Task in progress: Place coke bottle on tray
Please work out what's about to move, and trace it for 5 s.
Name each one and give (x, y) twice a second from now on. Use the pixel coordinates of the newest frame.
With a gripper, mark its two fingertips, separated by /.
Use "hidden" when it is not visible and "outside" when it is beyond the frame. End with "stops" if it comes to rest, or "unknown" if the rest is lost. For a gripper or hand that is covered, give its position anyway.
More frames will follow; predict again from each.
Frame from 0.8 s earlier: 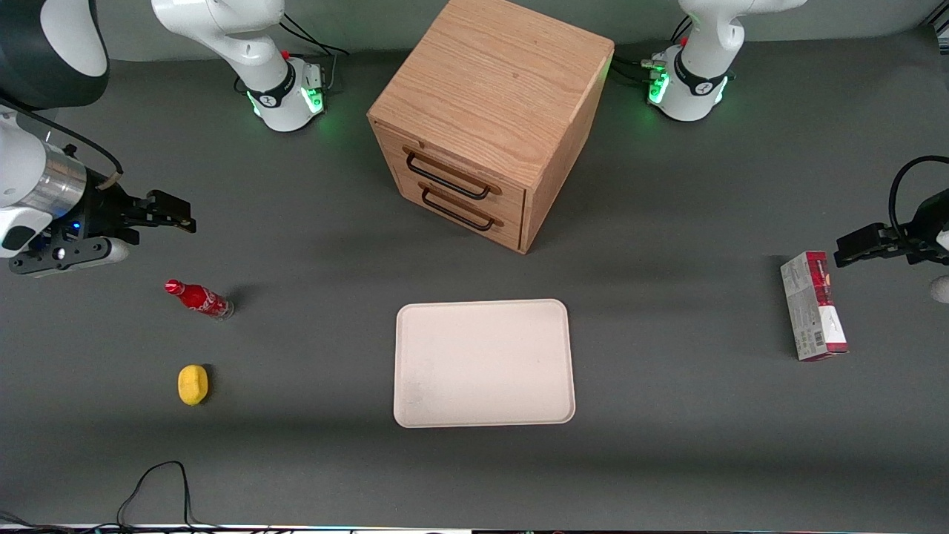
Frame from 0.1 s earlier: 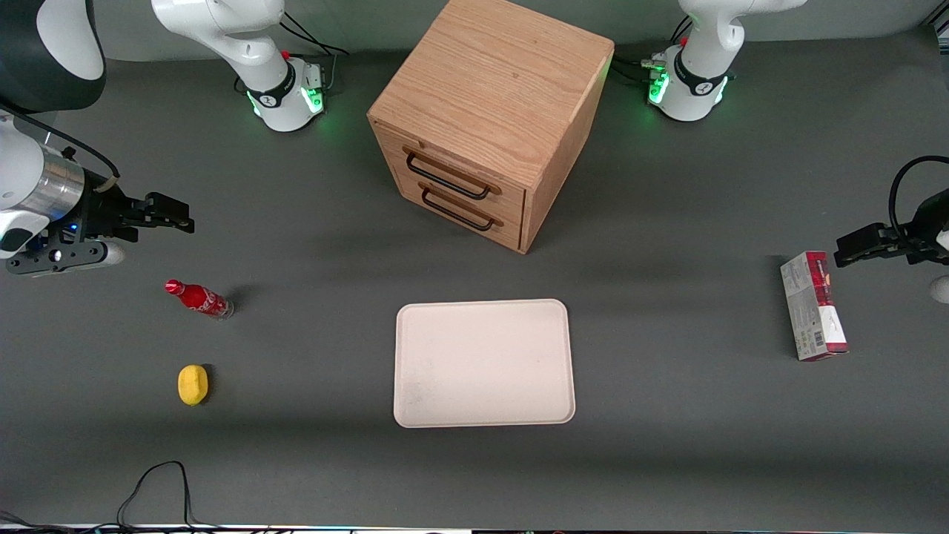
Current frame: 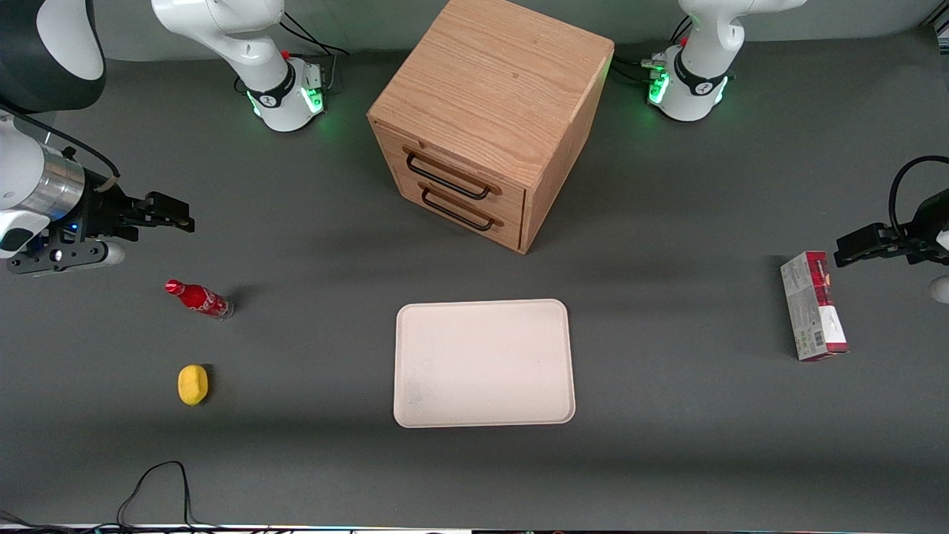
red coke bottle: (200, 300) (200, 300) (200, 300) (200, 300) (200, 300) (200, 300) (200, 300) (200, 300) (200, 300) (196, 298) (171, 288)
gripper: (140, 235)/(191, 227) (133, 234)/(185, 227) (74, 234)/(128, 228) (65, 233)/(119, 227) (97, 269)/(147, 265) (139, 288)/(183, 284) (155, 289)/(198, 284) (159, 288)/(201, 283) (174, 287)/(189, 285) (173, 287)/(187, 285) (127, 270)/(143, 268)

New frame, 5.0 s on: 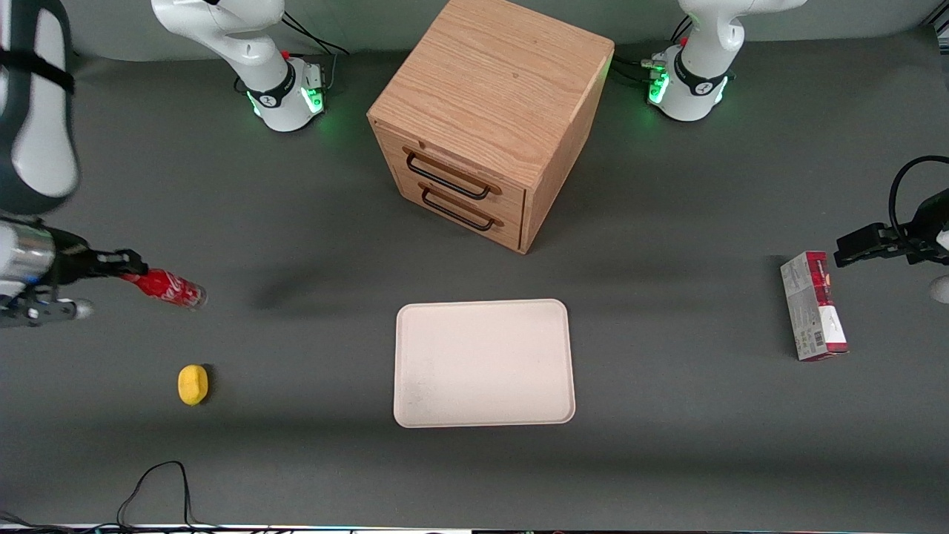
red coke bottle: (166, 286) (239, 311) (313, 335) (386, 359) (399, 375) (407, 386) stops
gripper: (131, 273)/(147, 271) (112, 243)/(130, 242) (260, 276)/(278, 278) (366, 335)/(381, 340) (389, 360)/(402, 365) (389, 361)/(403, 367) (375, 359)/(416, 373) (372, 357)/(414, 371) (293, 329)/(341, 339) (182, 263)/(234, 262) (152, 233)/(205, 228)

